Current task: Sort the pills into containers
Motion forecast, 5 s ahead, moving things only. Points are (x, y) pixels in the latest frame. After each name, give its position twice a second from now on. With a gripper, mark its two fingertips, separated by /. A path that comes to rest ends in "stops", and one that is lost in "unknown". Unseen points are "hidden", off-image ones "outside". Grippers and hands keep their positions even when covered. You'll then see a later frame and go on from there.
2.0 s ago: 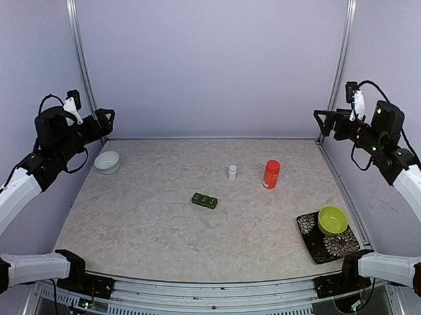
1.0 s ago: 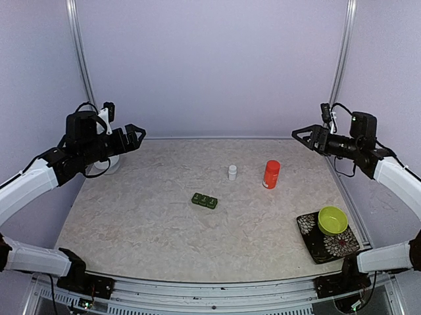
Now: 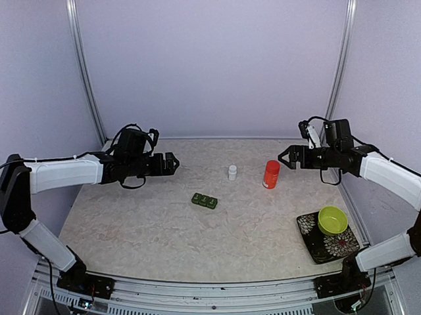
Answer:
green pill organizer: (205, 201) (205, 201) (205, 201) (205, 201) (205, 201) (205, 201) (205, 201) (205, 199) (207, 196) (208, 193) (209, 194)
robot's left gripper: (156, 165)/(178, 163) (164, 172)/(186, 171) (165, 183)/(187, 180) (164, 185)/(185, 183) (162, 186)/(183, 182) (161, 187)/(183, 183) (162, 187)/(183, 183) (162, 189)/(183, 185) (170, 190)/(189, 186) (187, 189)/(201, 184) (200, 195)/(210, 190)
robot's right gripper: (279, 158)/(298, 158) (249, 175)/(268, 167) (214, 192)/(231, 179) (209, 206)/(225, 191) (204, 211)/(219, 195) (205, 211)/(218, 196) (206, 208)/(213, 199) (207, 206)/(212, 199) (212, 201)/(217, 193) stops

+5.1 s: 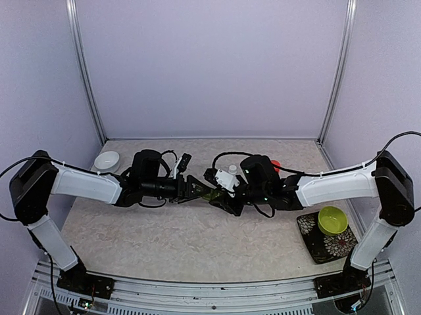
green pill organizer: (210, 194) (210, 191) (210, 189) (209, 187) (209, 186) (207, 186) (207, 187) (207, 188) (208, 186) (211, 183) (212, 180)
robot's left gripper: (202, 194)/(210, 190) (205, 192)/(208, 190) (204, 191)/(206, 189) (203, 188)/(205, 186) (203, 187)/(205, 184) (202, 188)/(204, 185) (201, 190)/(204, 187) (200, 191)/(203, 188) (203, 187)/(205, 184) (206, 185)/(207, 181) (207, 182)/(207, 178)
robot's right gripper: (210, 203)/(215, 193) (211, 202)/(217, 189) (212, 204)/(222, 184) (215, 202)/(224, 183) (214, 197)/(219, 186) (213, 198)/(218, 187) (214, 200)/(218, 189) (207, 203)/(216, 181) (212, 201)/(221, 174) (216, 200)/(223, 174) (219, 195)/(227, 171)

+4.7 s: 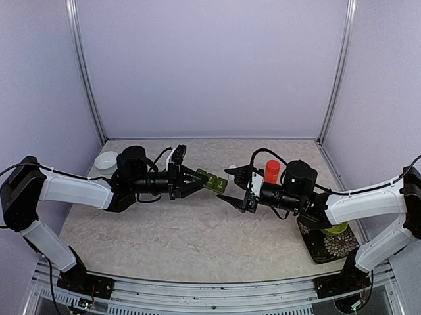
robot's right gripper: (218, 195)/(226, 171) (218, 194)/(226, 170) (215, 196)/(223, 174) (216, 192)/(223, 175) (213, 191)/(220, 175) (213, 192)/(220, 176) (213, 191)/(220, 174) (214, 190)/(220, 177) (214, 190)/(219, 177) (213, 194)/(220, 176) (212, 191)/(221, 173)

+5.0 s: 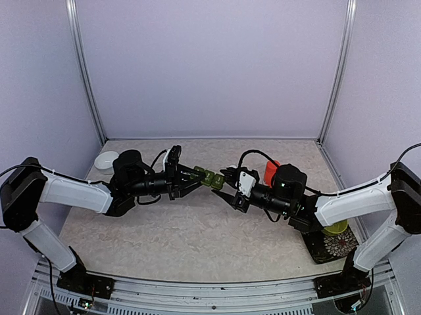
robot's right gripper: (212, 191)/(221, 173) (212, 190)/(217, 177) (211, 192)/(218, 174) (209, 190)/(215, 177) (206, 190)/(213, 175) (204, 194)/(215, 169) (209, 199)/(218, 171) (210, 194)/(217, 173) (210, 191)/(214, 178) stops

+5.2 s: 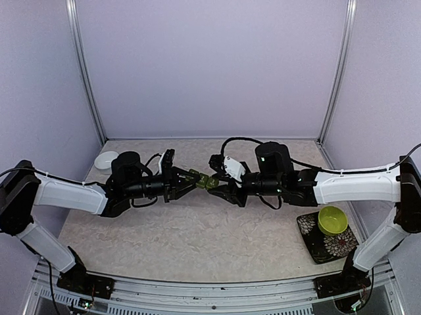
green pill organizer: (203, 180) (203, 181) (203, 181) (204, 181) (205, 181) (204, 182) (205, 182) (203, 185) (210, 190) (217, 191) (218, 193)
robot's left gripper: (198, 183)/(200, 178) (198, 184)/(200, 179) (198, 184)/(199, 179) (198, 184)/(199, 180) (199, 184)/(200, 179) (199, 184)/(200, 180) (199, 185)/(200, 180) (196, 188)/(198, 183) (203, 193)/(206, 188) (212, 194)/(215, 190) (213, 196)/(218, 192)
robot's right gripper: (208, 191)/(212, 179) (204, 191)/(210, 175) (208, 186)/(218, 167) (216, 172)/(231, 152) (217, 175)/(232, 156) (216, 181)/(229, 162) (218, 179)/(233, 160) (229, 164)/(252, 147) (234, 167)/(257, 152) (236, 168)/(259, 153) (236, 169)/(260, 154)

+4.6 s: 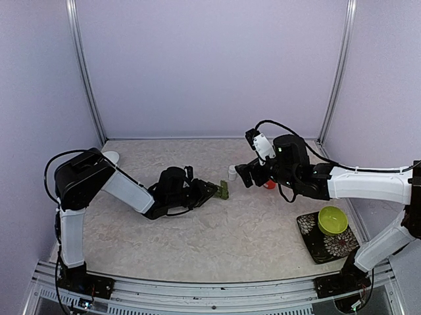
red pill bottle: (271, 174) (271, 174) (271, 174) (271, 174) (271, 174) (271, 174) (271, 174) (271, 174) (270, 174) (264, 175) (237, 183)
robot's left gripper: (212, 193)/(216, 189) (213, 197)/(218, 193) (210, 200)/(218, 193) (203, 197)/(213, 189) (203, 186)/(213, 178) (190, 184)/(205, 174) (200, 156)/(222, 152) (211, 150)/(234, 151) (191, 163)/(215, 163) (181, 167)/(204, 166) (153, 161)/(177, 157)
robot's right gripper: (236, 168)/(260, 153) (236, 169)/(260, 154) (236, 170)/(260, 155) (237, 172)/(260, 157) (238, 171)/(261, 157) (258, 168)/(282, 157) (269, 176)/(291, 170) (266, 171)/(286, 167) (260, 171)/(278, 166) (261, 174)/(271, 170) (231, 180)/(241, 171)

